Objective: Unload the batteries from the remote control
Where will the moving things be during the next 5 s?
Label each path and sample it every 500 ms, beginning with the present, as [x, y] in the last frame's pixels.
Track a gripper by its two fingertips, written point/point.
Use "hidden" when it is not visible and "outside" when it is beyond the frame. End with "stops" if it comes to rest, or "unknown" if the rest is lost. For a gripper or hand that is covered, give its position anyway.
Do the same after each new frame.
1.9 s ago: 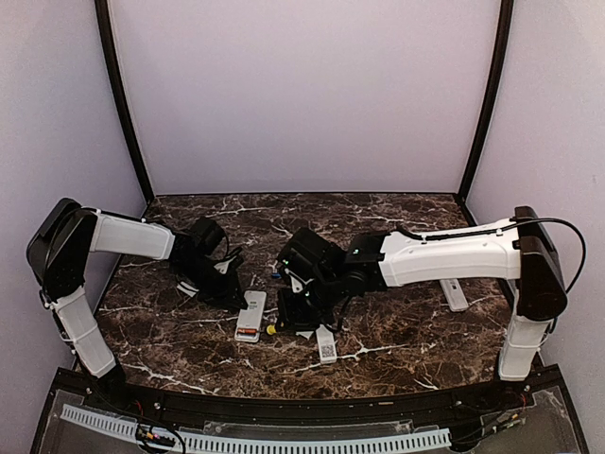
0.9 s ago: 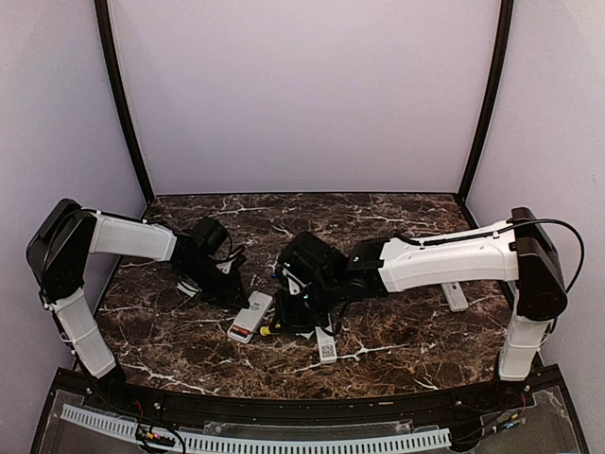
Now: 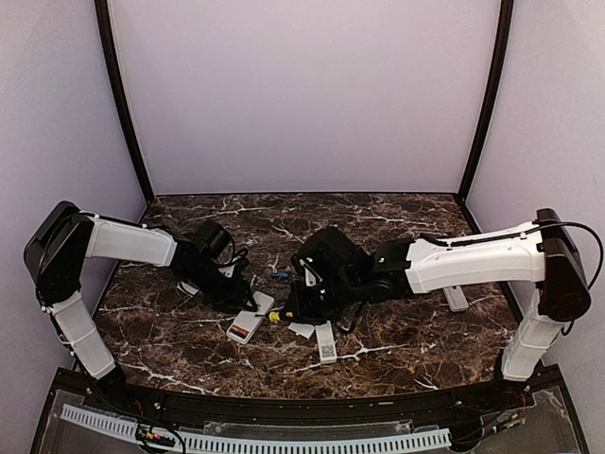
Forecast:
yellow screwdriver: [278, 316] [282, 321] [276, 328] [270, 328] [271, 331] [271, 332] [271, 332] [270, 331] [268, 330] [265, 327] [271, 326]
robot's left gripper: [242, 311]/[256, 309] [224, 330]/[237, 326] [223, 336]/[233, 333] [224, 335]/[233, 333] [224, 336]/[232, 334] [223, 334]/[232, 332] [224, 333]/[232, 332] [226, 333]/[233, 332] [227, 334]/[232, 332] [231, 334]/[235, 333] [241, 340]/[249, 338]
robot's right gripper: [282, 317]/[287, 317] [286, 321]/[291, 322] [280, 329]/[285, 330] [274, 329]/[278, 330] [275, 333]/[280, 334] [275, 333]/[280, 334] [274, 331]/[279, 332] [274, 332]/[279, 333] [274, 332]/[278, 333] [269, 327]/[274, 328] [283, 318]/[288, 319]

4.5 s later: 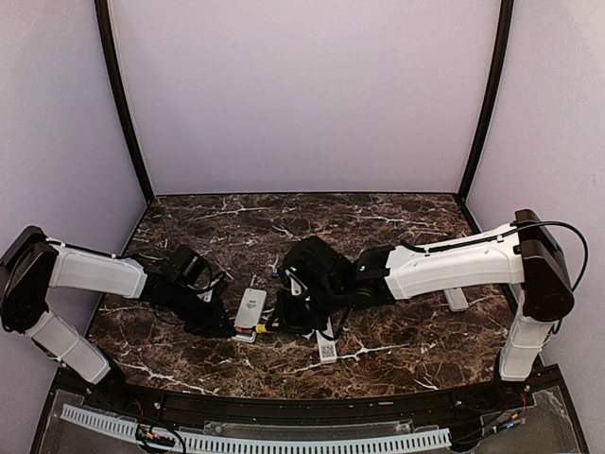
yellow screwdriver: [265, 327] [271, 326] [277, 325] [282, 324] [278, 322] [275, 322] [272, 322] [268, 320] [267, 321] stops
robot's left gripper: [231, 334]/[235, 333] [242, 340]/[249, 338] [219, 286]/[242, 281] [217, 301]/[240, 301] [220, 303]/[235, 303] [224, 302]/[236, 303] [226, 302]/[236, 303] stops
robot's right gripper: [269, 327]/[274, 328] [283, 319]/[287, 320] [290, 316]/[295, 318] [286, 324]/[291, 325] [282, 323]/[287, 324] [279, 322]/[284, 323] [277, 323]/[282, 324] [272, 322]/[277, 323] [272, 323]/[277, 324] stops

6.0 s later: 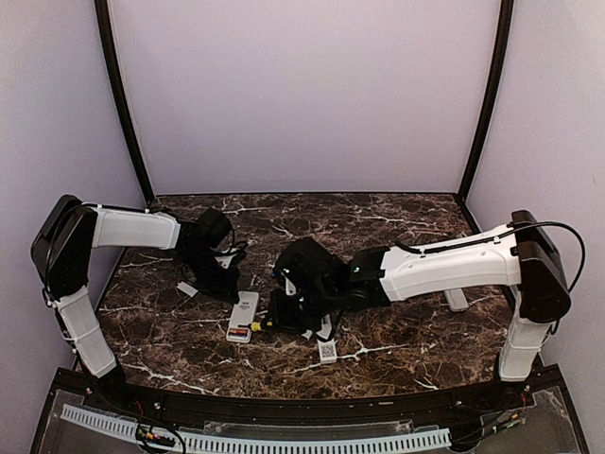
yellow screwdriver: [260, 325] [255, 312] [285, 297] [291, 302] [305, 303] [309, 304] [298, 318] [284, 328] [279, 332] stops
robot's left gripper: [234, 302]/[237, 303] [234, 302]/[239, 302] [230, 295]/[248, 295] [226, 302]/[252, 300] [237, 317]/[266, 314] [233, 316]/[265, 314] [239, 312]/[263, 314] stops
robot's right gripper: [263, 327]/[268, 327] [262, 316]/[267, 317] [290, 297]/[295, 298] [296, 303]/[301, 304] [311, 302]/[315, 303] [315, 301]/[320, 302] [301, 325]/[306, 325] [286, 329]/[290, 329] [283, 333]/[288, 333] stops

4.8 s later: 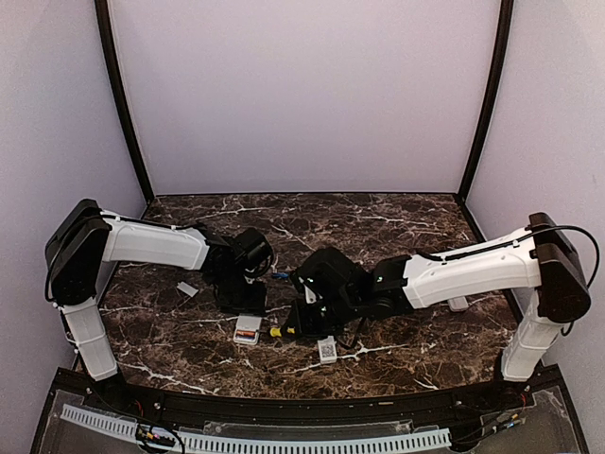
wide white remote control: [250, 319] [250, 319] [250, 319] [250, 319] [250, 319] [250, 319] [250, 319] [250, 319] [250, 319] [260, 319] [263, 320]
yellow screwdriver: [279, 332] [280, 333] [278, 333] [277, 332] [278, 333] [279, 334] [271, 328] [252, 314] [264, 320] [280, 322] [282, 328]
orange battery: [246, 332] [246, 332] [246, 332] [246, 332] [246, 332] [246, 332] [246, 332] hidden [225, 336] [211, 337] [201, 337]
robot's left gripper: [241, 312]/[262, 313] [241, 312]/[262, 313] [241, 312]/[262, 313] [241, 312]/[262, 313] [241, 312]/[262, 313] [241, 313]/[263, 314] [241, 313]/[263, 314] [241, 313]/[263, 313] [242, 313]/[263, 313] [251, 311]/[272, 313] [258, 313]/[276, 318]
robot's right gripper: [283, 333]/[288, 333] [284, 334]/[289, 334] [282, 334]/[287, 334] [281, 334]/[286, 334] [281, 334]/[286, 335] [282, 335]/[286, 335] [282, 335]/[286, 336] [258, 317]/[262, 317] [270, 322]/[274, 322] [290, 320]/[294, 319] [287, 329]/[291, 328]

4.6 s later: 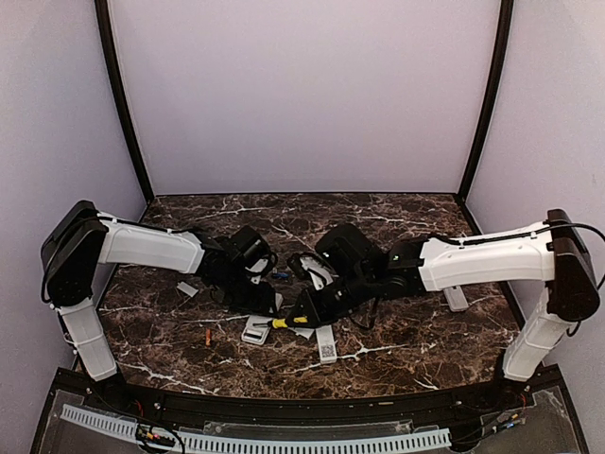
wide white remote control: [262, 319] [264, 321] [264, 322] [265, 322] [265, 323] [258, 321] [250, 318] stops
yellow screwdriver: [284, 323] [282, 329] [280, 332] [281, 333] [281, 333] [297, 320] [335, 295] [358, 276] [349, 278] [338, 292] [334, 298]
dark blue battery: [253, 336] [251, 338] [251, 338] [256, 341] [282, 367] [288, 374] stops
robot's left gripper: [256, 312]/[275, 314] [258, 313]/[276, 318] [259, 313]/[276, 320] [260, 315]/[277, 322] [260, 315]/[277, 323] [250, 311]/[270, 316] [236, 308]/[264, 312] [211, 255]/[245, 255] [177, 219]/[209, 216] [173, 215]/[205, 215] [172, 209]/[204, 209]
robot's right gripper: [289, 323]/[293, 322] [287, 330]/[291, 329] [286, 331]/[290, 330] [287, 333]/[290, 333] [286, 333]/[289, 333] [295, 315]/[298, 315] [348, 288]/[352, 289] [366, 271]/[370, 272] [350, 280]/[354, 281] [341, 289]/[359, 293] [368, 261]/[402, 268]

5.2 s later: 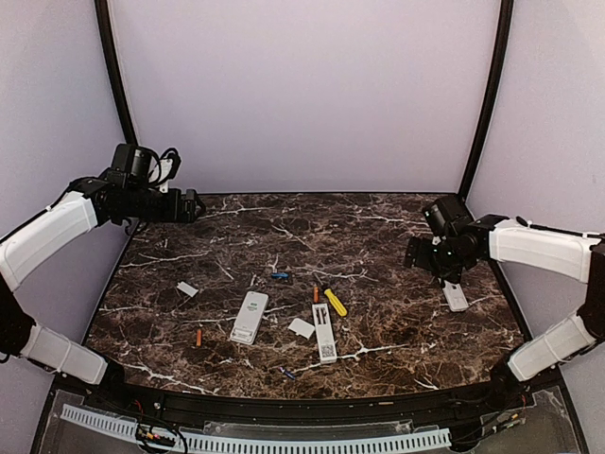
slim rounded white remote control: [453, 290] [453, 290] [452, 290] [449, 287] [439, 275] [429, 263] [366, 259] [315, 265] [290, 268] [288, 257] [283, 250]
robot's left gripper: [172, 209]/[204, 209] [174, 211]/[206, 211] [177, 213]/[208, 213] [178, 215]/[209, 214] [178, 215]/[209, 214] [176, 213]/[206, 212] [207, 228]/[232, 225] [246, 251]/[263, 238] [265, 258]/[275, 248] [269, 265]/[277, 255] [274, 257]/[279, 249]
robot's right gripper: [407, 260]/[440, 272] [444, 269]/[473, 284] [444, 286]/[470, 299] [435, 295]/[459, 303] [442, 298]/[458, 303] [439, 275]/[455, 279] [367, 276]/[382, 273] [309, 287]/[323, 277] [299, 293]/[313, 281] [296, 285]/[311, 274] [285, 277]/[302, 269]

